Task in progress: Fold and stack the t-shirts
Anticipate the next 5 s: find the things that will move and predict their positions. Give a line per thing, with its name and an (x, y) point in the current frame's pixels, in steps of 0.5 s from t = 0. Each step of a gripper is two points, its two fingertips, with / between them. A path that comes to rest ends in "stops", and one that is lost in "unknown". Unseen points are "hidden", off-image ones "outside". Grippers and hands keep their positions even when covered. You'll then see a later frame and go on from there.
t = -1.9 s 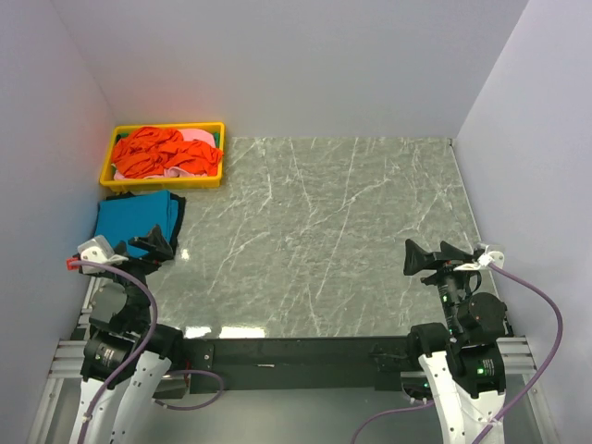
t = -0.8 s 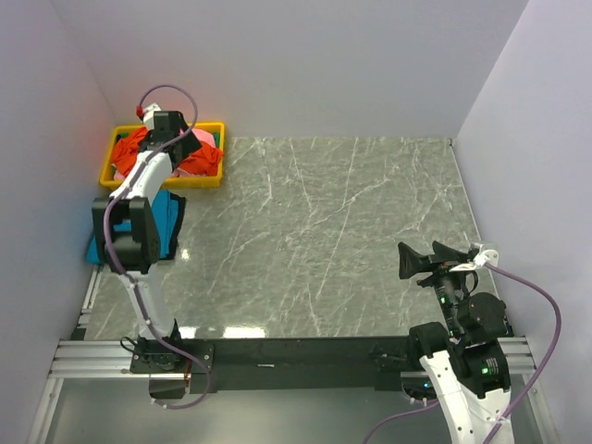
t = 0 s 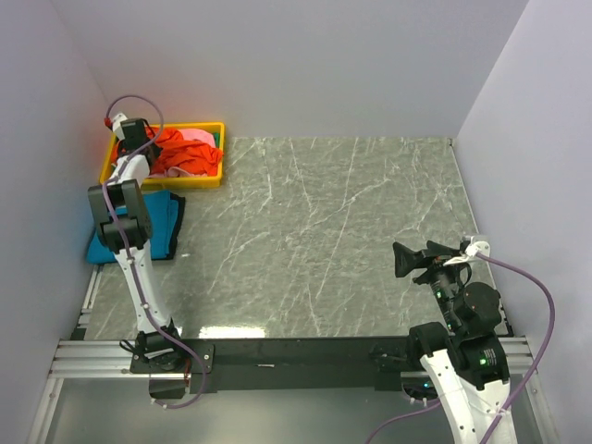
orange t-shirt: (165, 154) (173, 142) (216, 120) (303, 147) (284, 185) (291, 211) (320, 229) (325, 233) (325, 233) (325, 233) (330, 233)
robot's left gripper: (154, 152)/(154, 152) (152, 104)/(152, 104) (216, 68)/(216, 68) (281, 84)/(281, 84) (276, 136)/(277, 136) (321, 141)/(329, 146) (334, 185)/(360, 203) (232, 214)/(259, 215) (233, 217)/(259, 218) (233, 217)/(259, 218) (242, 222)/(264, 224)
robot's right gripper: (395, 241)/(425, 240) (395, 241)/(424, 240) (394, 243)/(423, 240) (400, 244)/(430, 240) (385, 243)/(413, 240) (381, 245)/(407, 243) (374, 250)/(400, 247) (334, 256)/(358, 252) (314, 247)/(331, 244) (331, 247)/(335, 246) (394, 220)/(394, 220)

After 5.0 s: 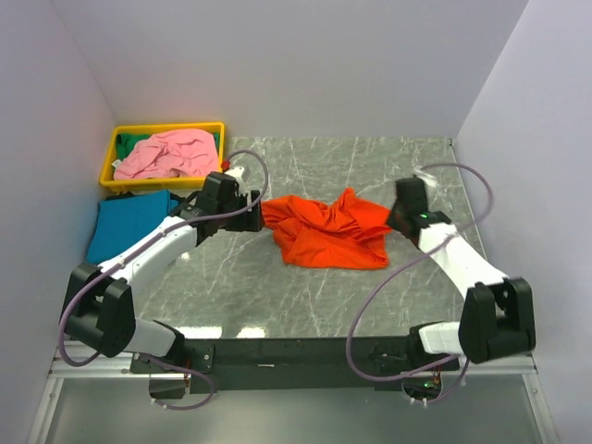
orange t-shirt: (330, 233) (342, 232) (344, 233) (344, 233) (332, 219) (314, 204) (321, 180) (328, 197) (328, 239) (321, 247) (336, 224)
robot's left gripper: (242, 222)/(264, 224) (275, 236)/(292, 240) (294, 234)/(308, 238) (302, 239)/(310, 242) (286, 213)/(286, 213) (215, 181)/(215, 181) (175, 117)/(175, 117) (107, 121)/(107, 121) (215, 149)/(215, 149) (237, 172)/(238, 172) (226, 143)/(250, 142)
robot's right gripper: (394, 220)/(394, 220) (415, 203)/(415, 203) (415, 205)/(415, 205) (417, 208)/(417, 208) (433, 208)/(433, 208) (449, 211)/(449, 211) (498, 142)/(498, 142) (573, 141)/(573, 141) (467, 150)/(467, 150) (420, 181)/(420, 181) (409, 135)/(426, 145)

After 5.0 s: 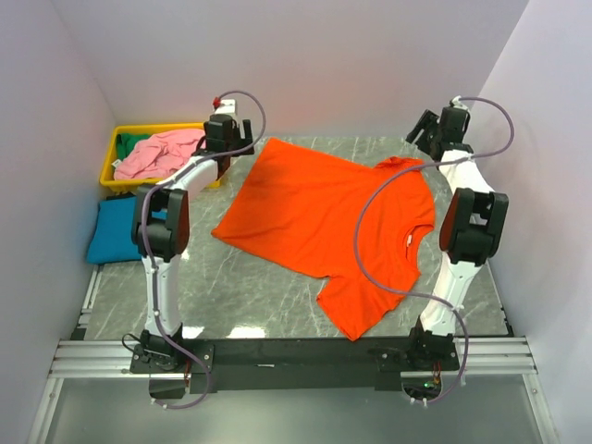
robot's left gripper: (225, 144)/(250, 143) (227, 147)/(251, 146) (241, 217)/(256, 217) (232, 216)/(253, 215) (218, 203)/(243, 200) (211, 220)/(235, 214) (197, 233)/(221, 224) (201, 235)/(224, 226) (212, 253)/(230, 242) (221, 253)/(235, 244) (224, 250)/(224, 250)
robot's right gripper: (408, 137)/(426, 147) (403, 207)/(414, 214) (401, 239)/(405, 242) (410, 223)/(414, 226) (418, 191)/(427, 195) (318, 225)/(328, 223) (299, 260)/(304, 258) (305, 270)/(308, 268) (306, 272)/(310, 271) stops

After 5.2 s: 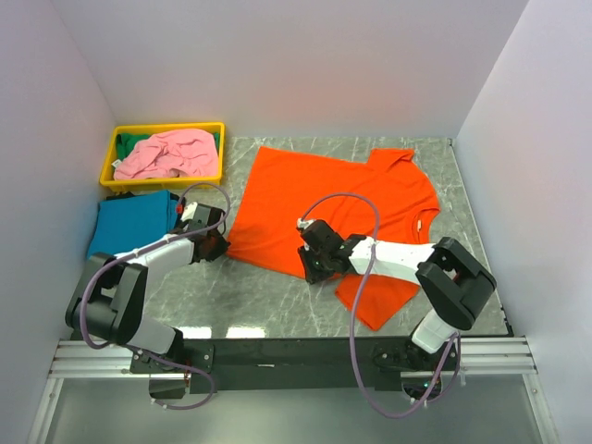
orange t-shirt: (339, 223) (339, 224) (339, 224) (336, 220) (333, 210) (335, 203) (335, 203) (335, 203) (335, 203) (335, 199) (336, 193)
robot's left gripper: (223, 250)/(223, 250) (220, 254)/(220, 254) (221, 253)/(221, 253) (221, 253)/(221, 253) (224, 232)/(224, 232) (224, 225)/(224, 224) (223, 222)/(223, 222) (223, 222)/(223, 222) (222, 222)/(222, 222) (222, 222)/(222, 222) (220, 205)/(220, 205)
robot's right gripper: (308, 280)/(312, 279) (352, 236)/(373, 240) (381, 229)/(396, 236) (382, 219)/(382, 219) (375, 185)/(375, 185) (400, 214)/(410, 218) (400, 251)/(409, 258) (386, 266)/(396, 274) (380, 272)/(391, 280) (382, 271)/(387, 275) (410, 238)/(410, 238)

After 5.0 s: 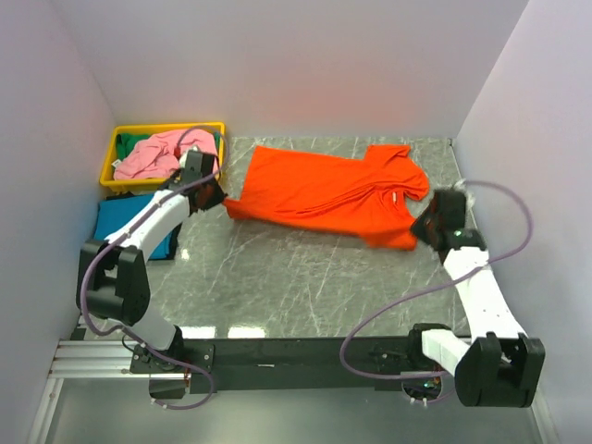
orange t-shirt: (336, 192) (361, 174) (343, 219) (311, 259) (306, 251) (306, 245) (304, 246) (302, 248) (300, 251) stops
robot's left gripper: (220, 199)/(220, 199) (172, 100)/(172, 100) (137, 111)/(137, 111) (220, 168)/(220, 168) (237, 163)/(237, 163) (234, 149)/(234, 149) (230, 155)/(230, 155) (228, 157)/(228, 157) (226, 163)/(226, 163) (225, 172)/(225, 172) (221, 175)/(229, 172)
robot's right gripper: (415, 229)/(415, 229) (514, 144)/(514, 144) (555, 163)/(555, 163) (419, 186)/(419, 186) (399, 178)/(399, 178) (402, 181)/(402, 181) (400, 193)/(400, 193) (393, 219)/(393, 219) (390, 226)/(390, 226) (384, 251)/(384, 251) (383, 247)/(394, 254)

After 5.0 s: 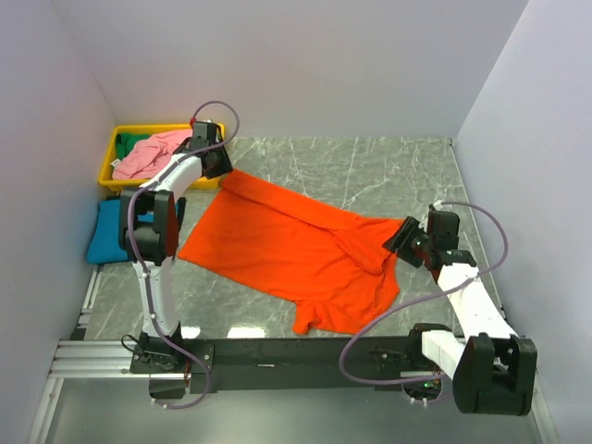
orange t-shirt: (297, 253) (297, 253) (297, 254) (298, 254) (302, 249) (307, 243) (307, 243) (306, 243) (306, 243) (310, 251) (315, 261)
robot's left gripper: (220, 174)/(230, 171) (217, 163)/(236, 156) (236, 171)/(248, 168) (238, 183)/(249, 180) (236, 183)/(246, 179) (238, 181)/(249, 176) (234, 176)/(255, 167) (220, 203)/(245, 198) (208, 235)/(232, 231) (214, 256)/(235, 254) (227, 291)/(246, 287)
robot's right gripper: (384, 245)/(396, 252) (403, 224)/(413, 236) (399, 215)/(405, 226) (404, 224)/(406, 228) (412, 223)/(412, 223) (420, 207)/(420, 207) (409, 205)/(416, 212) (338, 248)/(348, 249) (311, 296)/(322, 293) (320, 308)/(329, 307) (347, 315)/(358, 315)

